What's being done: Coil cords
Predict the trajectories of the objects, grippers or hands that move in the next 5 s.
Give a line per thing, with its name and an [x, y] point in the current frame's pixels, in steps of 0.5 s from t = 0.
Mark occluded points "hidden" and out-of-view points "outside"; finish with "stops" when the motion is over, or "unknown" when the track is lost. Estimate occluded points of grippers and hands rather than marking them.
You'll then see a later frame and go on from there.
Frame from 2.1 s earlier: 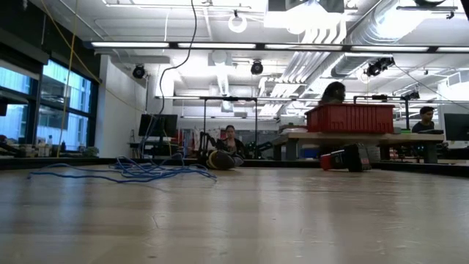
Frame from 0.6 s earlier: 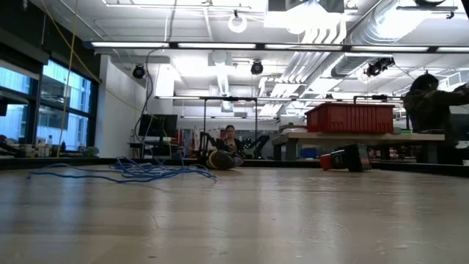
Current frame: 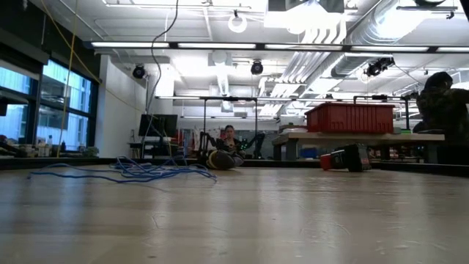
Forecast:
blue cable: [141, 153] [140, 153] [138, 154] [137, 155] [144, 153] [148, 155] [150, 157] [145, 157] [147, 153] [150, 154] [150, 155]

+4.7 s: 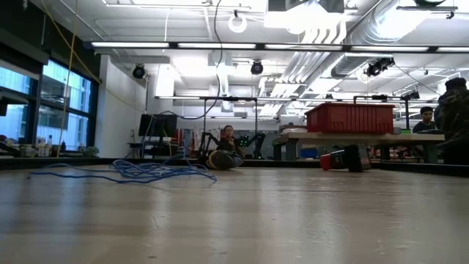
blue cable: [151, 154] [150, 154] [148, 153] [146, 152] [145, 152] stops

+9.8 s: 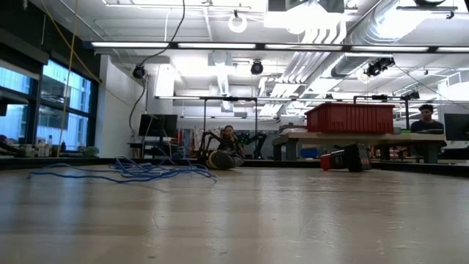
blue cable: [138, 151] [140, 152] [142, 152] [144, 153] [147, 153] stops

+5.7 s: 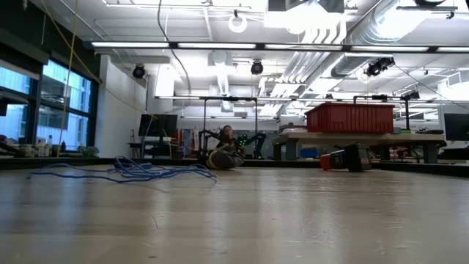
blue cable: [144, 153] [137, 152] [138, 152] [140, 152] [147, 154] [147, 158] [141, 160] [148, 154] [148, 153] [143, 154] [134, 156]

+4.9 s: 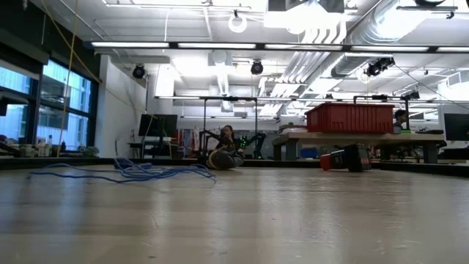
blue cable: [136, 157] [130, 153] [131, 153] [130, 153] [130, 153] [131, 153] [134, 154] [139, 156] [140, 153] [144, 153] [146, 153]

